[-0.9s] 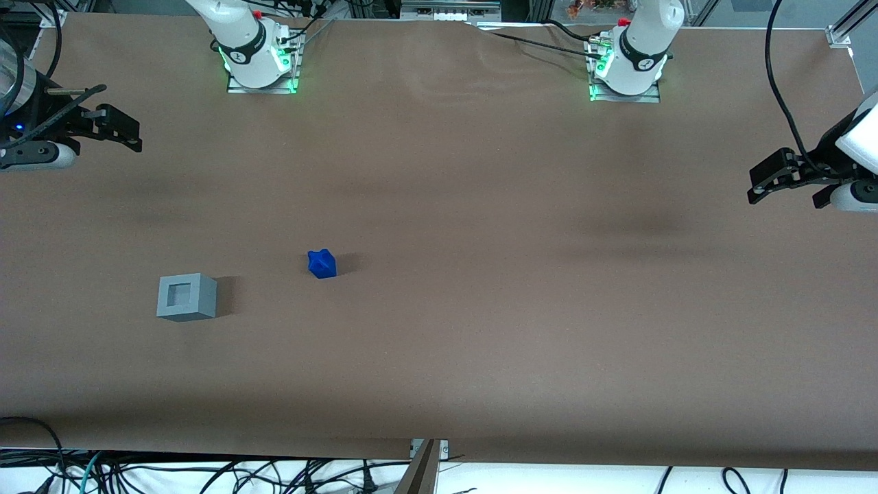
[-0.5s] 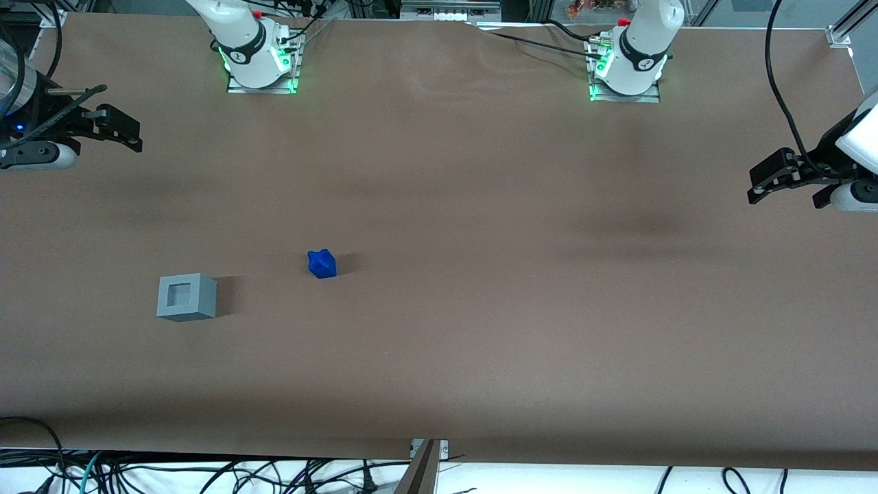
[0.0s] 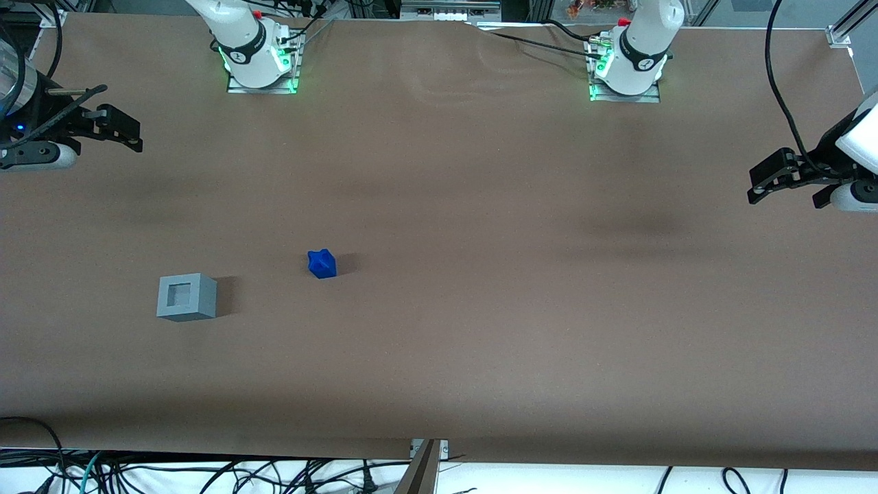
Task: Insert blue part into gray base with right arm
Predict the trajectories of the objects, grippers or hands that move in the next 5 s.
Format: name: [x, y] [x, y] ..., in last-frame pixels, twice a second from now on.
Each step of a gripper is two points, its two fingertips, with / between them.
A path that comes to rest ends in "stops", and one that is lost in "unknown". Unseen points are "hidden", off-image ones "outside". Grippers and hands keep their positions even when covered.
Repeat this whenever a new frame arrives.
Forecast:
gripper: [82, 151]/[138, 147] [82, 151]/[138, 147] [82, 151]/[138, 147] [88, 153]/[143, 149] [191, 205]/[240, 201] [282, 250]/[322, 246] [301, 252]/[337, 248] [302, 258]/[335, 254] [306, 265]/[338, 260] [310, 267]/[335, 263] [306, 272]/[326, 270]

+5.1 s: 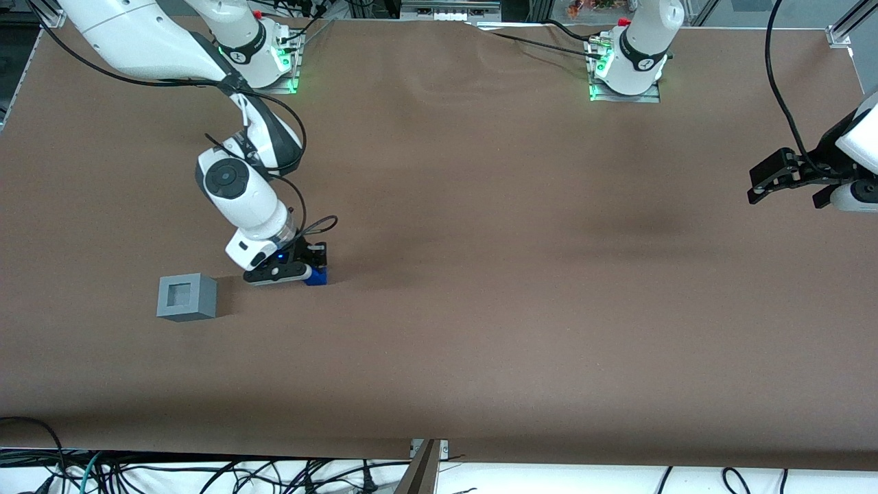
blue part: [313, 272] [241, 275] [173, 280] [161, 288] [165, 292] [166, 292] stops
gripper: [302, 274]/[321, 271] [227, 279]/[249, 275] [155, 282]/[178, 277] [145, 292]/[167, 288] [148, 295]/[170, 292] [150, 296]/[172, 292] [153, 296]/[175, 292] [153, 296]/[175, 293] [157, 297]/[178, 294] [158, 300]/[183, 296] [144, 297]/[185, 290]

